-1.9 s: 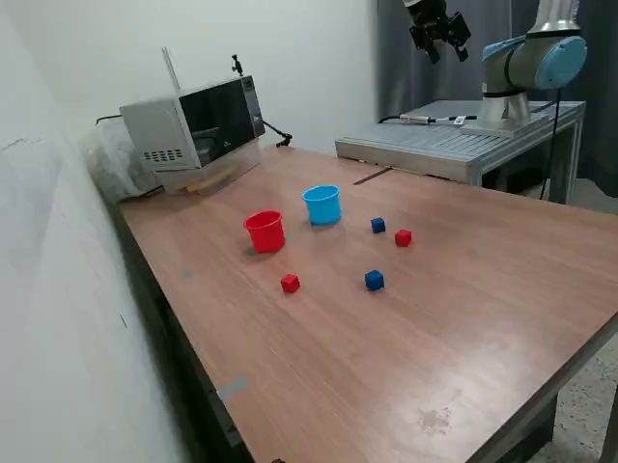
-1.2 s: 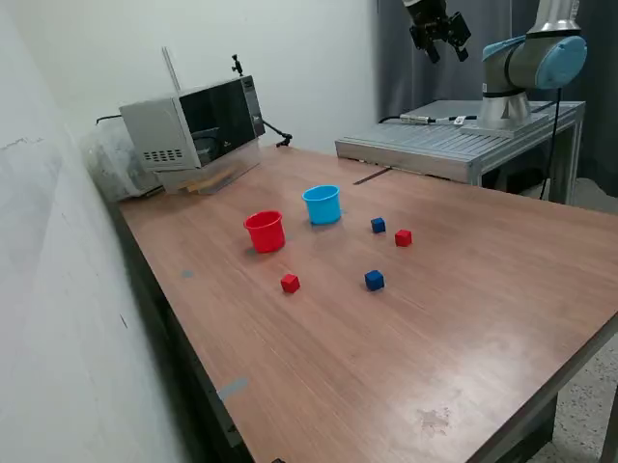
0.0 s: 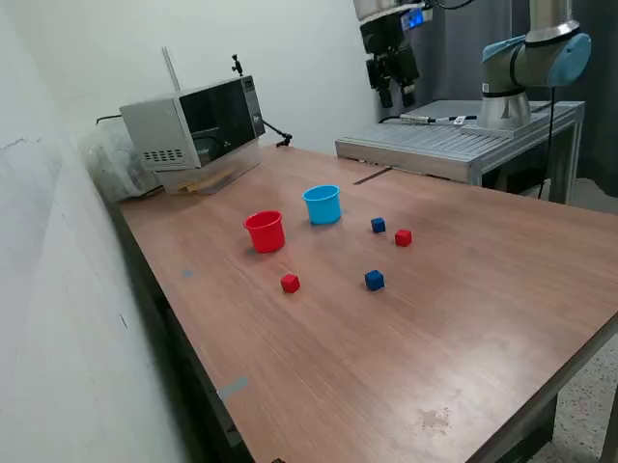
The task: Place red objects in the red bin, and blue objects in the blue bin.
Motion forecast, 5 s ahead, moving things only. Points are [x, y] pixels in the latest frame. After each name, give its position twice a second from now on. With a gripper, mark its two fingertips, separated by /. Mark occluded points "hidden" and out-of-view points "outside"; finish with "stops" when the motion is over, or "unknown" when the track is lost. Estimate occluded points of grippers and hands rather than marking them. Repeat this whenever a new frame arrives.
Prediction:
blue cube: [379, 225] [379, 225] [379, 225] [379, 225] [379, 225] [379, 225] [367, 208] [346, 184] [327, 172] hidden hidden
gripper: [390, 108]/[411, 106] [367, 159]/[379, 167] [372, 190]/[383, 202] [376, 208]/[388, 222] [375, 216]/[387, 231] [377, 224]/[381, 229] [373, 220]/[373, 220] [348, 186]/[348, 186] [325, 174]/[325, 174] [322, 180]/[322, 180] [323, 169]/[329, 180]

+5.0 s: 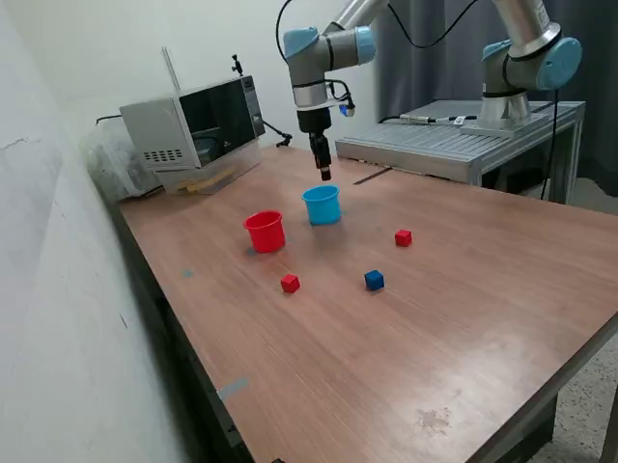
red cube: [403, 238] [403, 238] [403, 238] [403, 238] [403, 238] [389, 229] [375, 219] [335, 198] [276, 179] [259, 190] [261, 205]
gripper: [323, 169]/[329, 180] [374, 175]/[401, 181] [400, 197]/[434, 201] [394, 222]/[429, 226] [392, 228]/[427, 231] [409, 238]/[409, 238] [396, 233]/[396, 233] [334, 194]/[334, 194] [269, 173]/[269, 173] [260, 192]/[260, 192] [261, 206]/[261, 206]

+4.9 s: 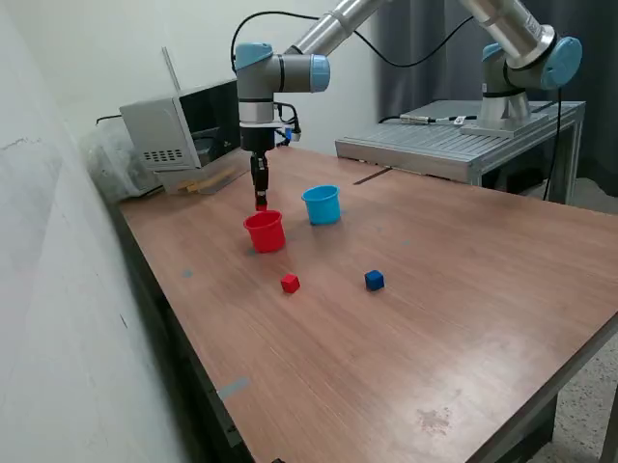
red cube: [290, 284] [290, 284] [290, 284] [290, 284] [290, 284] [290, 284] [285, 271] [280, 256] [274, 240] [263, 219] [252, 200]
gripper: [261, 204]/[261, 204] [253, 197]/[256, 208] [250, 193]/[259, 203] [263, 212]/[285, 220] [270, 253]/[297, 262] [271, 270]/[299, 280] [274, 274]/[303, 284] [291, 285]/[291, 285] [275, 246]/[275, 246] [258, 209]/[258, 209] [251, 200]/[251, 200]

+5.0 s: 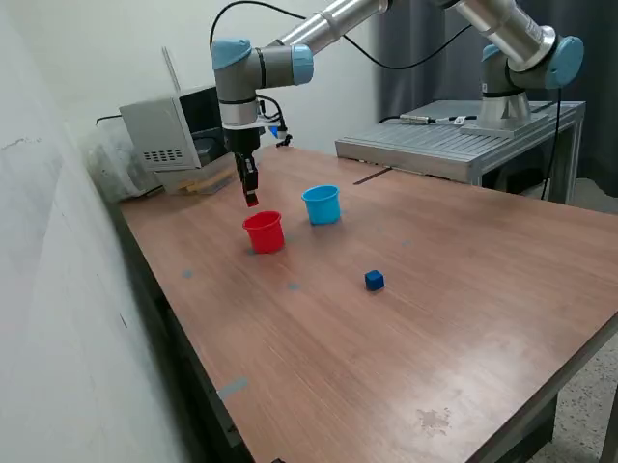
blue cube: [374, 280] [374, 280] [374, 280] [374, 280] [374, 280] [374, 280] [374, 280] [377, 284] [354, 256] [330, 192] [322, 174]
gripper: [251, 200]/[251, 200] [261, 207]/[261, 207] [266, 198]/[276, 213] [311, 204]/[331, 218] [353, 221]/[377, 235] [362, 256]/[386, 274] [368, 266]/[394, 286] [379, 283]/[379, 283] [356, 254]/[356, 254] [331, 191]/[331, 191] [321, 165]/[321, 165]

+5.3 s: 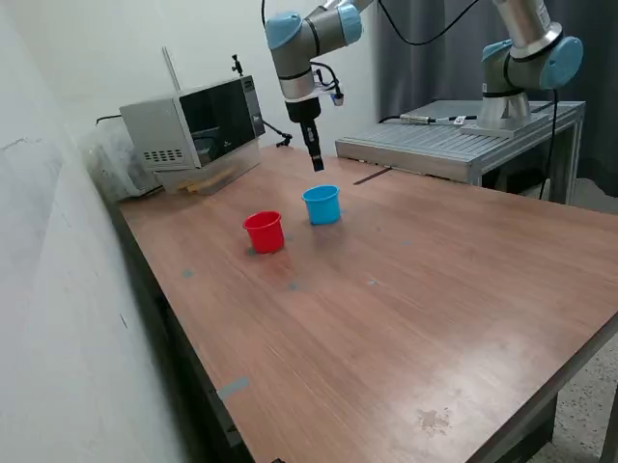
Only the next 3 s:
gripper: [318, 163]/[318, 163] [319, 168]/[319, 168] [318, 161]/[321, 172] [341, 130]/[353, 143] [395, 88]/[418, 95] [431, 64]/[459, 69] [452, 56]/[480, 60]

